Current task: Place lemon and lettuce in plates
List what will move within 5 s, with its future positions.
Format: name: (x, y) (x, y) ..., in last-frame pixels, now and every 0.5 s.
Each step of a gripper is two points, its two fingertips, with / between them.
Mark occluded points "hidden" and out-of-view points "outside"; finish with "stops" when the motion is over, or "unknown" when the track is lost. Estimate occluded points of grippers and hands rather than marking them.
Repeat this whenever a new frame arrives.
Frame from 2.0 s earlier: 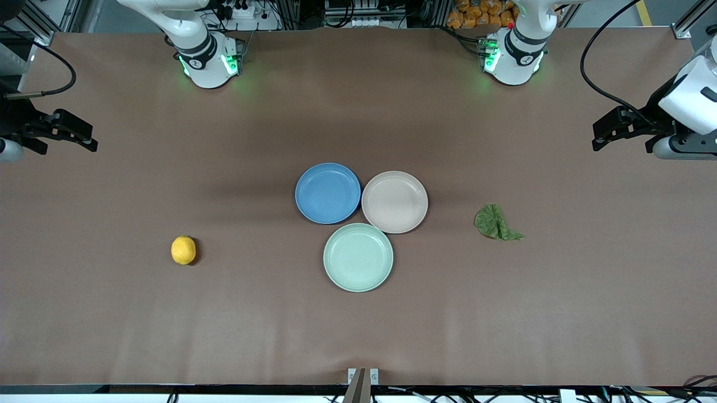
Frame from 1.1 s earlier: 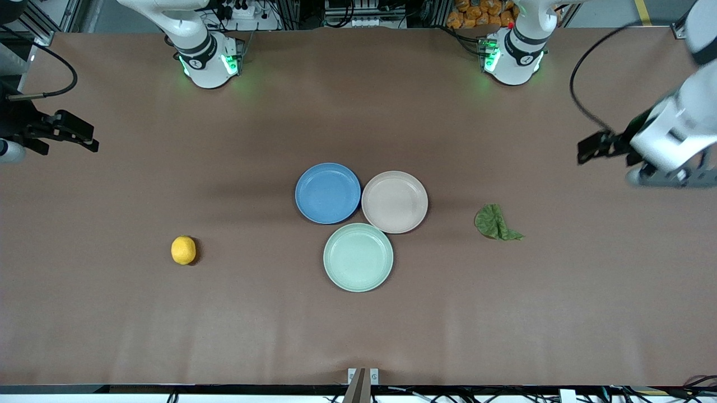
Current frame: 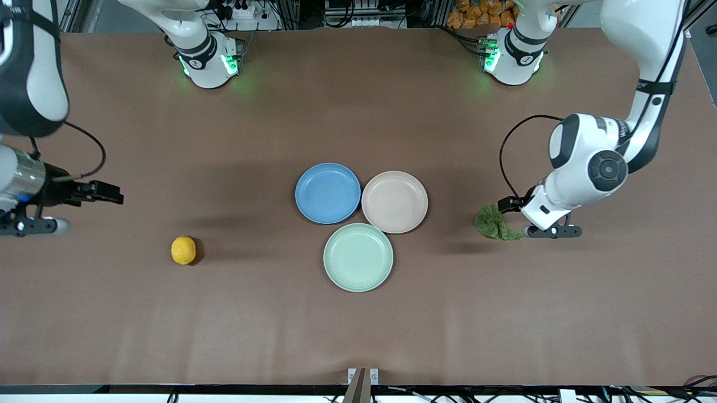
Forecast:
yellow lemon: (184, 250) (184, 250) (184, 250) (184, 250) (184, 250) (184, 250) (183, 249) (178, 252) (177, 252) (179, 236) (187, 219)
green lettuce leaf: (495, 223) (495, 223) (495, 223) (496, 224) (504, 227) (506, 220) (476, 208) (438, 192) (407, 190) hidden hidden
robot's left gripper: (502, 211)/(533, 211) (487, 216)/(515, 215) (485, 218)/(508, 217) (496, 218)/(501, 218) (500, 219)/(500, 219) (506, 210)/(506, 210) (475, 196)/(476, 196) (427, 176)/(427, 176) (394, 171)/(394, 171) (388, 185)/(393, 184) (383, 202)/(408, 193)
robot's right gripper: (83, 202)/(122, 200) (114, 228)/(149, 226) (139, 236)/(172, 233) (149, 251)/(181, 248) (154, 253)/(185, 249) (156, 252)/(186, 250) (160, 254)/(189, 252) (165, 251)/(193, 250) (170, 252)/(189, 251) (167, 243)/(187, 242) (178, 219)/(200, 217)

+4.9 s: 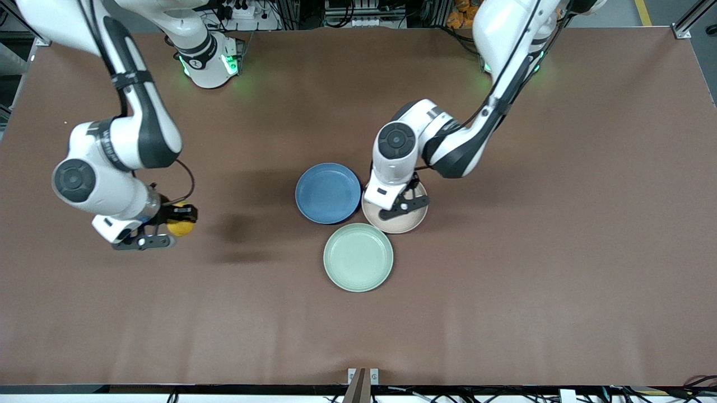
yellow lemon: (180, 221) (234, 208) (287, 196) (332, 187) (332, 193) (332, 199) stops
robot's left gripper: (379, 200)/(402, 192) (416, 201)/(450, 190) (465, 195)/(504, 187) (506, 197)/(548, 194) (535, 188)/(580, 187) (547, 180)/(593, 179) (573, 172)/(621, 172) (595, 172)/(641, 172) (602, 160)/(650, 160) (592, 151)/(639, 153) (588, 149)/(636, 151)
robot's right gripper: (172, 221)/(194, 219) (231, 204)/(253, 205) (297, 188)/(317, 191) (321, 183)/(340, 187) (312, 186)/(341, 193) (262, 208)/(294, 216) (219, 221)/(251, 227) (187, 221)/(219, 223) (165, 212)/(197, 212) (140, 204)/(174, 204) (95, 190)/(134, 189)

